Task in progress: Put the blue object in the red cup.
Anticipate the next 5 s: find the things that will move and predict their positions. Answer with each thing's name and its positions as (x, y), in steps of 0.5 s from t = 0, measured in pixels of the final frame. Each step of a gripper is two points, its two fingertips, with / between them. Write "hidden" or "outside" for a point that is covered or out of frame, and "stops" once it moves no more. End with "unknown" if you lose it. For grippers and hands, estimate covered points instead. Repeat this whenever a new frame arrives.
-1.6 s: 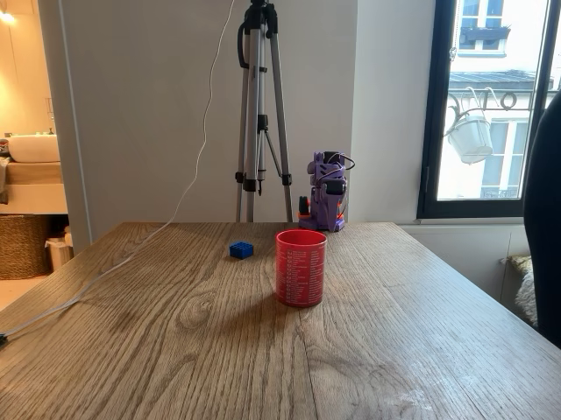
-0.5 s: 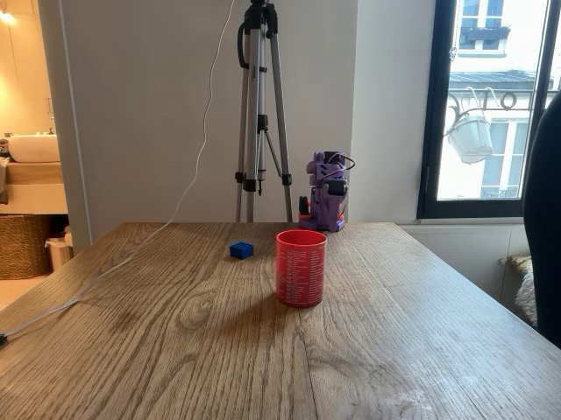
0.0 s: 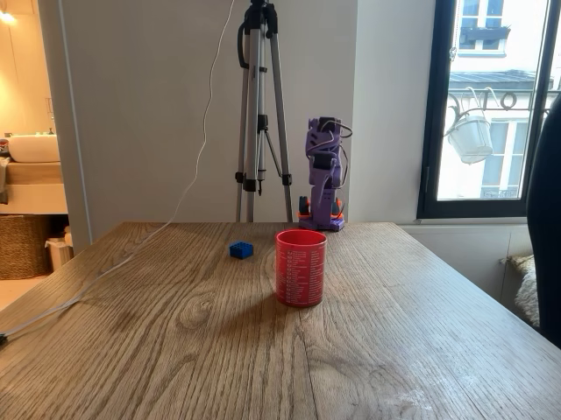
blue toy brick: (241, 250) (241, 250) (241, 250) (241, 250) (241, 250) (241, 250) (242, 250) (254, 239) (283, 209) (312, 180) (321, 192)
purple robot gripper: (322, 228)/(321, 226) (286, 229)/(287, 229) (250, 231)/(252, 232) (239, 229)/(254, 231) (228, 228)/(255, 231) (229, 236)/(252, 237) (234, 247)/(249, 245) (250, 240)/(257, 239) (282, 207)/(284, 209) (315, 173)/(311, 180) (326, 184)/(319, 192)

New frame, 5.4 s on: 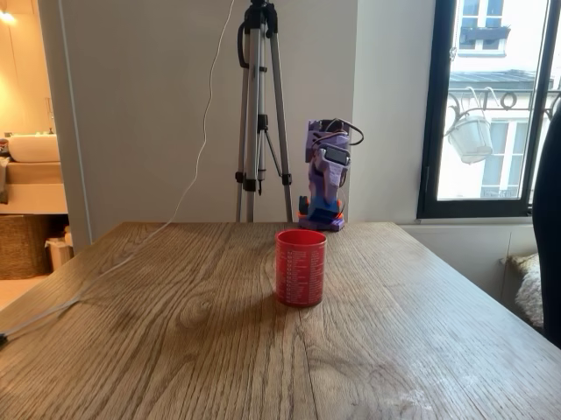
blue toy brick: (323, 209) (308, 213) (295, 215) hidden hidden hidden hidden hidden hidden hidden hidden
purple robot gripper: (330, 202)/(322, 210) (313, 206)/(307, 214) (300, 208)/(296, 218) (308, 204)/(298, 222) (316, 200)/(300, 226) (312, 204)/(305, 215) (313, 210)/(312, 211) (322, 218)/(320, 219) (330, 227)/(329, 226) (333, 231)/(331, 230) (331, 232)/(330, 230)

